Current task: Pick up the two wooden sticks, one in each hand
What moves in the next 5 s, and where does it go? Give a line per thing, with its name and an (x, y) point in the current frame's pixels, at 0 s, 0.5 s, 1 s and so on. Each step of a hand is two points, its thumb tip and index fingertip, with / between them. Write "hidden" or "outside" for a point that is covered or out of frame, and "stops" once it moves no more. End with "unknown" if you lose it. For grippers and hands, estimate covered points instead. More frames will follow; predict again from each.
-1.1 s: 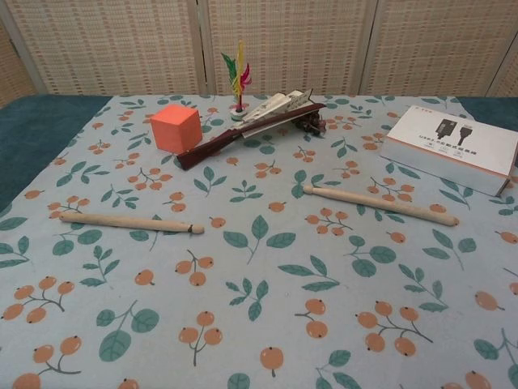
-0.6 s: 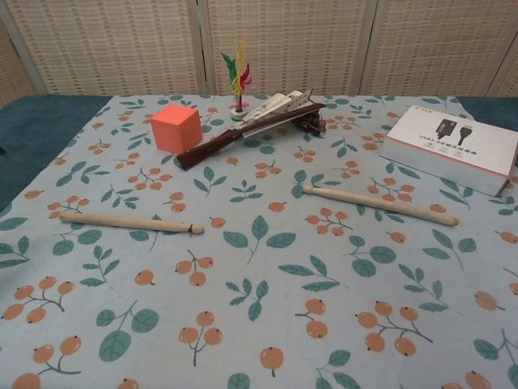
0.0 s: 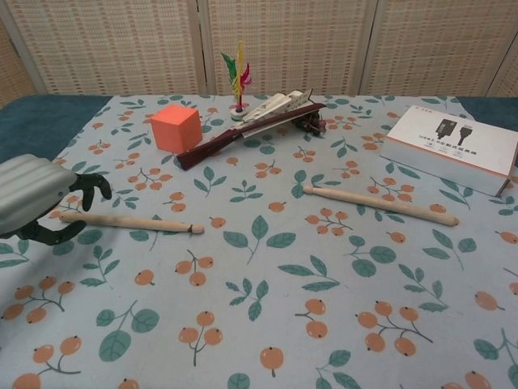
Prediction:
wooden drumstick with dark mark: (132, 223) (132, 223) (129, 224) (129, 226) (132, 202) (107, 183) (96, 180) (96, 181) (96, 179) (92, 180) (85, 177)
plain wooden drumstick: (381, 205) (381, 205) (381, 205) (381, 205) (381, 205) (381, 205) (381, 205) (384, 210) (390, 223) (394, 228) (393, 227)
left robot hand: (84, 223)/(87, 209) (100, 232)/(111, 207) (100, 234)/(100, 217) (101, 232)/(94, 220) (105, 215)/(99, 203) (81, 196)/(75, 184) (71, 193)/(64, 181) (72, 194)/(65, 182) (72, 192)/(65, 180) (68, 193)/(61, 181) (62, 190)/(55, 178)
right robot hand: outside outside outside outside outside (477, 202)/(460, 175) (426, 211)/(420, 194) (417, 221)/(413, 209) (420, 223)/(412, 214) (424, 228)/(415, 218) (425, 227)/(417, 217)

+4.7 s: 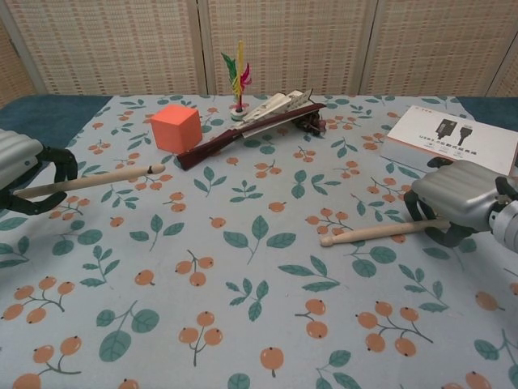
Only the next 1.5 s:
wooden drumstick with dark mark: (89, 182) (82, 175) (95, 152) (122, 134)
plain wooden drumstick: (395, 229) (391, 225) (364, 193) (300, 156)
left robot hand: (66, 194)/(59, 182) (59, 187)/(52, 175) (69, 171)/(61, 159) (97, 157)/(89, 147)
right robot hand: (426, 229)/(418, 220) (424, 225)/(416, 216) (399, 197)/(399, 187) (341, 167)/(348, 157)

